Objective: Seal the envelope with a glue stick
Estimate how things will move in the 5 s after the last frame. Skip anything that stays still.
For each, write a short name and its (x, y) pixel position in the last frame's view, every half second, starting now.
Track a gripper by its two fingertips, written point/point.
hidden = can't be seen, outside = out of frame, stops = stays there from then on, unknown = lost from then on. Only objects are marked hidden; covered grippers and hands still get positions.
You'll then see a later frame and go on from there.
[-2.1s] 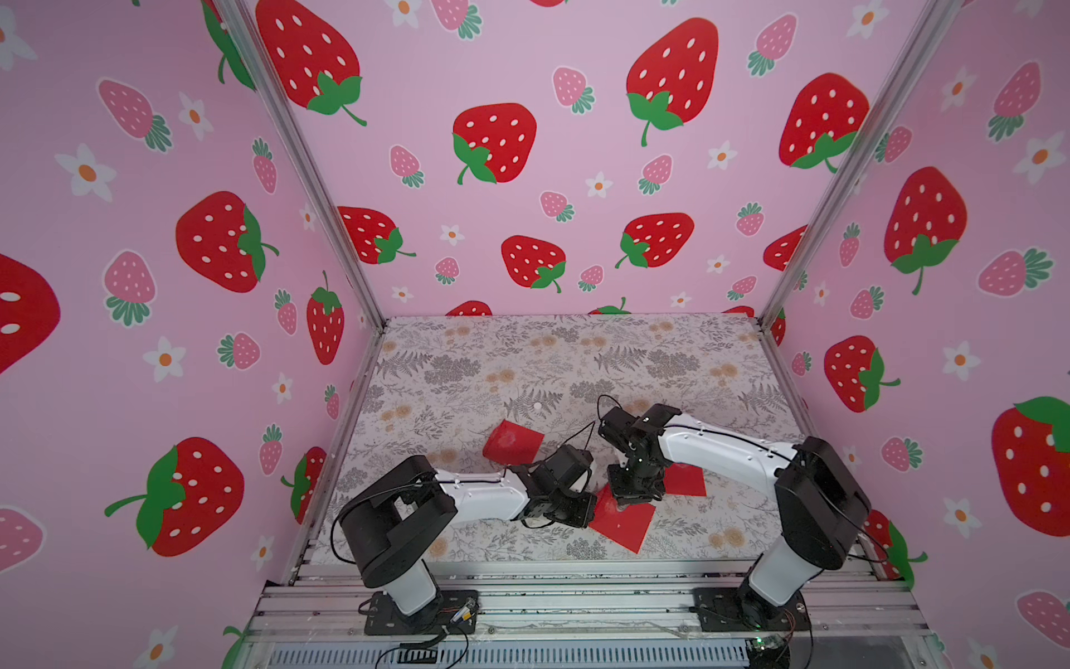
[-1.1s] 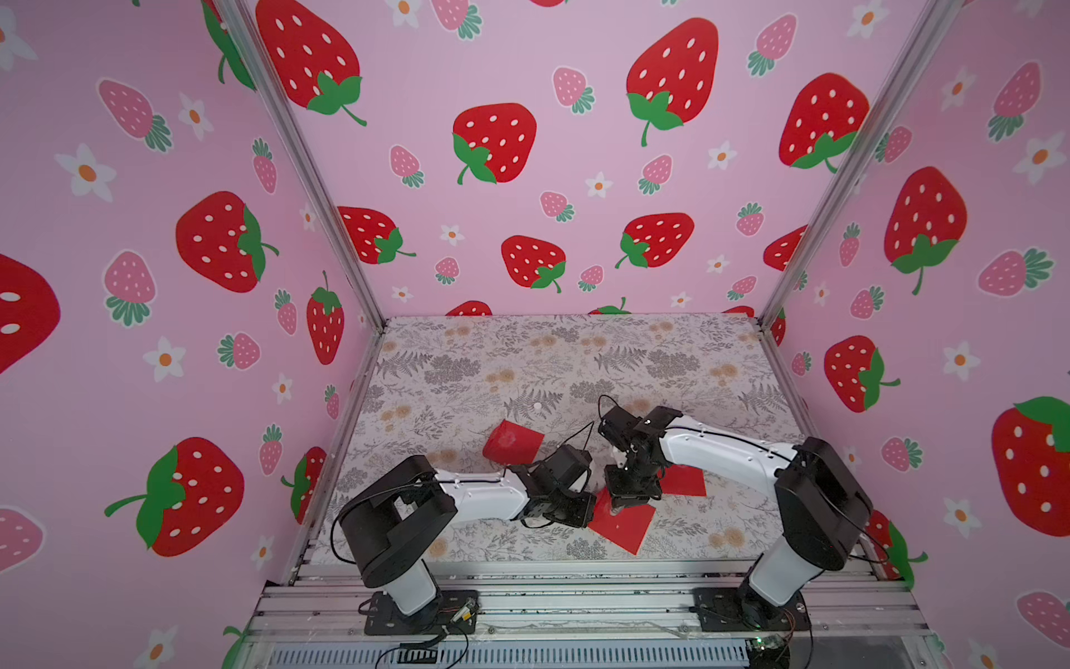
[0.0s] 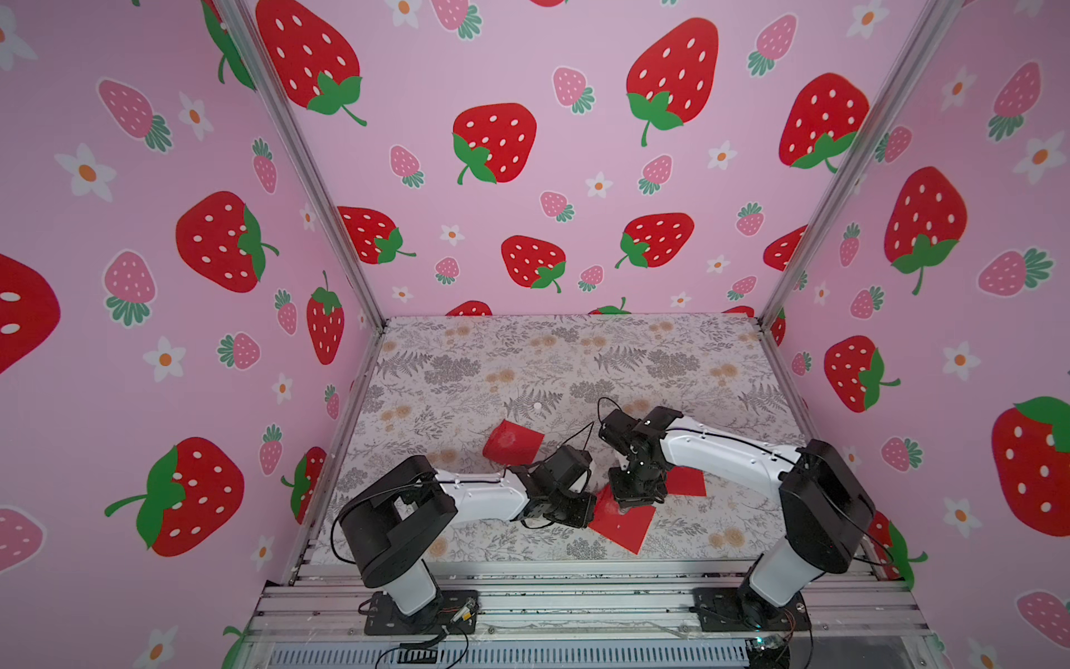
robot's right gripper: (641, 507)/(648, 506) (617, 510)/(624, 510) (636, 504)/(644, 503) (623, 506)/(630, 506) (622, 504)/(629, 504) (637, 498)/(645, 497) (626, 500)/(633, 499) (620, 499)/(627, 499) (640, 497)/(648, 496) (619, 501)/(626, 501) (627, 503)/(634, 503)

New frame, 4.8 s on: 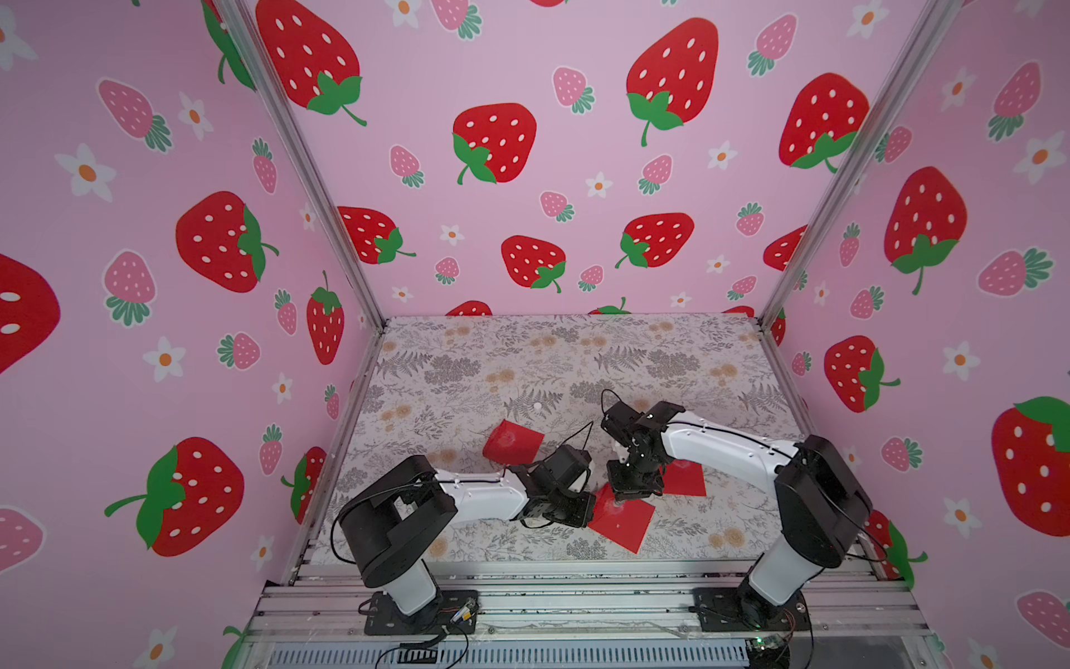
red envelope: (622, 518) (622, 518) (622, 519) (622, 520) (619, 519) (603, 516) (590, 513) (590, 513) (580, 503) (582, 503) (589, 507)
glue stick: (625, 490) (622, 494) (624, 496) (625, 499) (625, 498) (648, 479) (667, 464) stops
robot's left gripper: (592, 517)/(592, 517) (591, 517)/(591, 517) (591, 517)/(591, 517) (591, 517)/(591, 517) (591, 517)/(591, 517) (577, 517)/(577, 517) (557, 499)/(565, 502) (565, 494)/(570, 496) (559, 487)/(559, 487) (567, 492)/(567, 492) (578, 499)/(585, 502)
robot's right gripper: (635, 499)/(642, 499) (624, 507)/(632, 506) (621, 510)/(629, 510) (638, 511)/(646, 510) (626, 511)/(634, 511) (637, 482)/(644, 484) (656, 468)/(663, 471) stops

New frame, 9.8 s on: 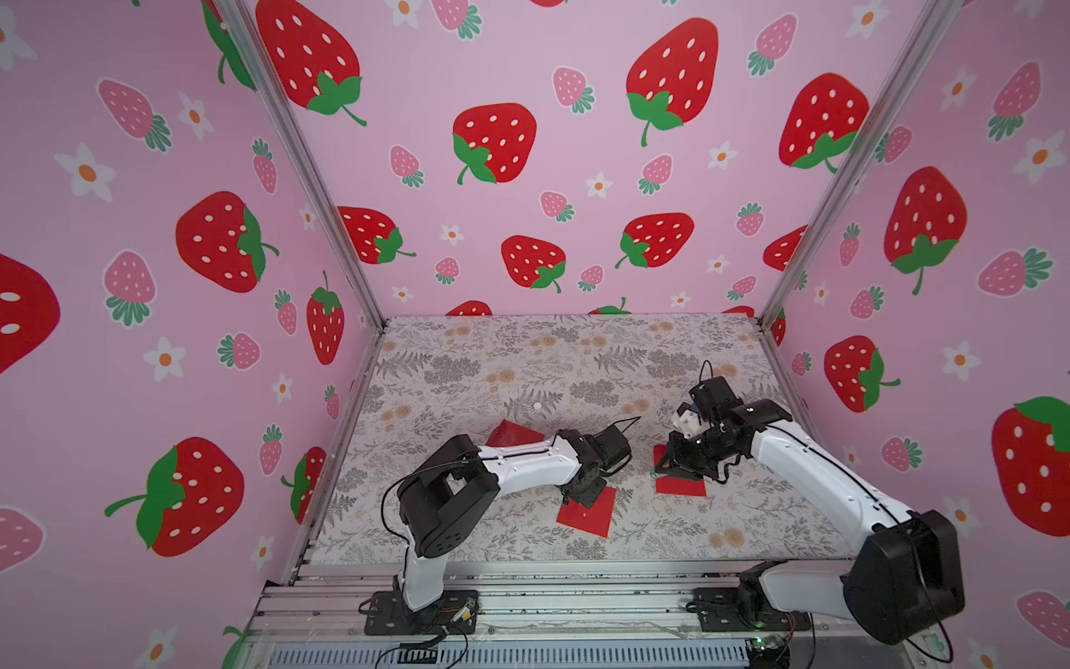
glue stick: (667, 465) (667, 465) (667, 465) (667, 465) (680, 454) (712, 443) stops
robot's left gripper: (575, 488)/(578, 490) (577, 491)/(580, 494) (576, 492)/(579, 494) (575, 485)/(579, 487) (575, 486)/(579, 489) (631, 452)/(637, 460) (669, 455)/(671, 466) (674, 434)/(676, 445) (670, 443)/(671, 452) (668, 448)/(668, 448) (658, 455)/(658, 455)
robot's right gripper: (659, 472)/(665, 475) (658, 473)/(665, 476) (658, 473)/(664, 476) (658, 474)/(665, 477) (661, 471)/(667, 474) (707, 446)/(713, 450) stops

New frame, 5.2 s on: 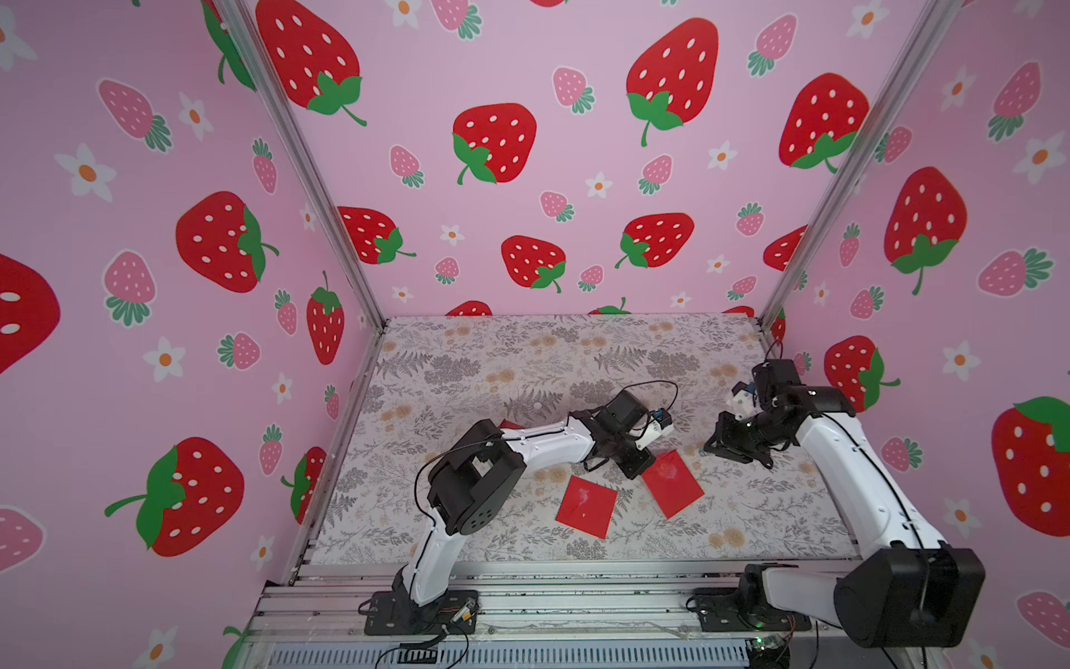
glue stick: (714, 445) (685, 462) (672, 475) stops
robot's left gripper: (652, 465)/(652, 465) (643, 492)/(643, 492) stops
robot's right gripper: (706, 450)/(713, 453) (688, 473)/(695, 475) (679, 487)/(686, 488) (676, 493)/(684, 493) (664, 489)/(672, 490) (677, 485)/(685, 486) (664, 482)/(671, 483) (680, 482)/(688, 483) (660, 479)/(667, 480) (678, 477)/(686, 478) (677, 479)/(684, 480)

